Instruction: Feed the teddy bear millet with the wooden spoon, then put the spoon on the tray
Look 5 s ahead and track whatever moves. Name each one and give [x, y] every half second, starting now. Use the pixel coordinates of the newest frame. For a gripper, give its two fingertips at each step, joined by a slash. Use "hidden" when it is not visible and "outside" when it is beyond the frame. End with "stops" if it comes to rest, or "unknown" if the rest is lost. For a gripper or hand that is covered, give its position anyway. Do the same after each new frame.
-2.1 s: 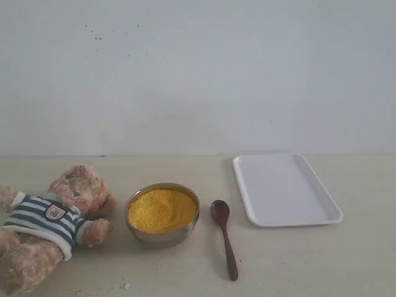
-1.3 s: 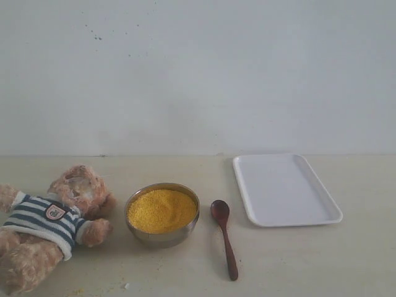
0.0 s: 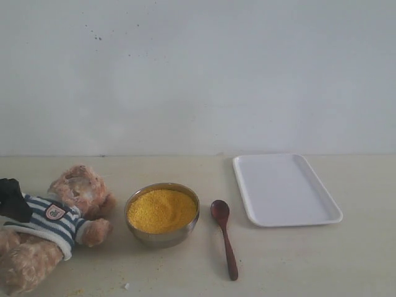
teddy bear in striped shirt: [51, 225] [51, 225] [56, 219] [47, 211] [41, 196] [42, 192] [42, 194] [44, 196] stops
robot's left gripper: outside/[33, 214] [11, 227]/[58, 207] [42, 233]/[70, 217] [29, 220]/[42, 208] [36, 216]/[43, 198] [41, 207]/[45, 190] stops
robot's right gripper: outside outside outside outside outside outside outside outside outside outside [294, 263]/[294, 263]

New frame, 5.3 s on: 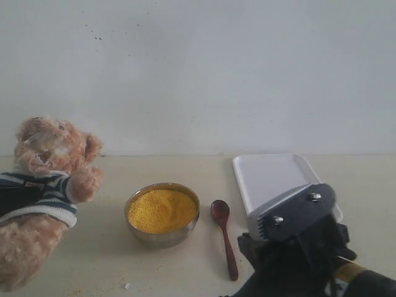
robot's right gripper: [244, 245]/[244, 245] [198, 253]/[238, 240] [204, 263]/[233, 254] [220, 265]/[245, 261] [201, 261]/[226, 257] [203, 267]/[228, 263] [202, 249]/[226, 241] [221, 257]/[244, 252] [221, 262]/[244, 255] stops

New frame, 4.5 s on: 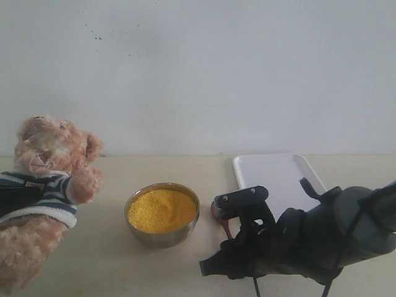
dark wooden spoon: [228, 236] [227, 236] [218, 205] [235, 140] [240, 151] hidden hidden hidden hidden [197, 220] [186, 201]
robot's left gripper: [40, 205]/[46, 193] [40, 205]/[46, 192] [40, 205]/[46, 192] [41, 206]/[46, 191] [41, 206]/[46, 191] [37, 212]/[43, 198] stops
robot's right gripper: [221, 260]/[244, 254] [223, 263]/[245, 256] [223, 253]/[232, 249] [264, 171]/[273, 165] [243, 192]/[249, 180] [247, 183]/[249, 170] [204, 206]/[204, 194] [196, 227]/[197, 215] [198, 214]/[201, 203] [202, 215]/[207, 205] [205, 220]/[210, 211]

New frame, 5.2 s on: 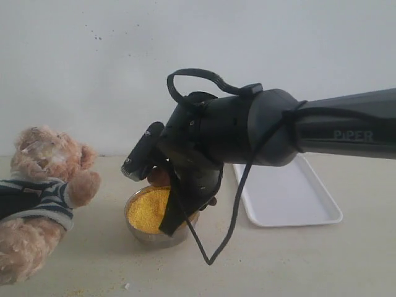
teddy bear in striped shirt: [41, 204] [41, 204] [43, 210] [53, 241] [60, 254] [61, 256] [61, 256] [61, 256] [61, 256] [59, 254] [53, 249]
dark wooden spoon: [179, 187] [182, 203] [186, 213] [193, 204] [190, 206] [159, 202] [110, 207] [98, 210] [95, 212] [94, 213] hidden
robot's left gripper: [36, 212]/[43, 198] [36, 212]/[43, 198] [36, 212]/[43, 198] [41, 250]/[49, 233] [49, 295]/[56, 274] [49, 295]/[56, 275] [49, 293]/[56, 272] [50, 291]/[56, 270] [50, 291]/[56, 270] [50, 291]/[56, 270] [50, 282]/[56, 261]
robot's right gripper: [195, 201]/[201, 192] [210, 224]/[214, 214] [202, 228]/[208, 219] [210, 218]/[216, 209] [207, 226]/[214, 217] [180, 220]/[189, 210] [120, 225]/[131, 216] [122, 222]/[130, 209] [127, 215]/[132, 201] [140, 216]/[143, 201] [125, 212]/[127, 197]

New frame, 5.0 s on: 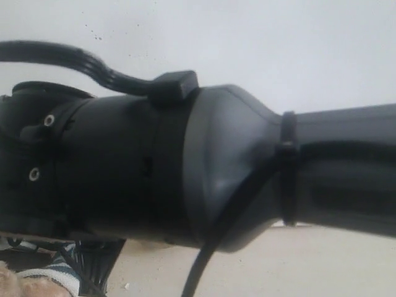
teddy bear in striped shirt: [53, 249] [53, 249] [53, 249] hidden [54, 246] [53, 244] [52, 242] [48, 237] [48, 240] stops
dark wooden spoon: hidden hidden hidden hidden [168, 177] [181, 182] [193, 187] [194, 186] [175, 201] [172, 207] [173, 212]
robot's left gripper: [50, 282]/[56, 261] [50, 279]/[56, 259] [50, 278]/[56, 258] [50, 276]/[56, 256] [50, 274]/[56, 253] [50, 269]/[55, 249] [50, 269]/[55, 249] [44, 253]/[49, 232] [50, 261]/[54, 240] stops
robot's right gripper: [125, 212]/[127, 197] [125, 215]/[127, 200] [118, 201]/[120, 186] [124, 200]/[126, 186] [202, 185]/[206, 173] [223, 192]/[228, 181] [216, 201]/[222, 190] [220, 203]/[222, 192] [192, 207]/[194, 196] [191, 216]/[194, 206] [190, 219]/[195, 209]

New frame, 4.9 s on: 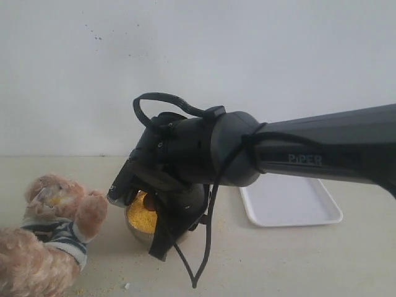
teddy bear in striped shirt: [48, 240] [48, 240] [48, 240] [51, 244] [73, 269] [60, 252] [48, 255] [54, 257] [59, 259] stops
dark wooden spoon: [173, 210] [173, 217] [178, 220] [196, 213] [197, 209] [192, 192] [174, 194] [144, 196] [113, 198] [111, 200] [109, 203]
robot's left gripper: [50, 261]/[54, 240] [50, 261]/[54, 240] [50, 261]/[54, 240] [52, 269]/[56, 248] outside [45, 277]/[51, 259] outside/[33, 287] outside/[54, 285] outside/[55, 282] outside/[54, 278] outside/[54, 278]
robot's right gripper: [189, 221]/[194, 211] [188, 235]/[193, 225] [193, 231]/[199, 221] [211, 225]/[219, 217] [215, 219]/[222, 211] [214, 201]/[222, 193] [195, 209]/[204, 201] [117, 226]/[127, 213] [142, 212]/[149, 198] [136, 231]/[142, 217] [138, 216]/[143, 200]

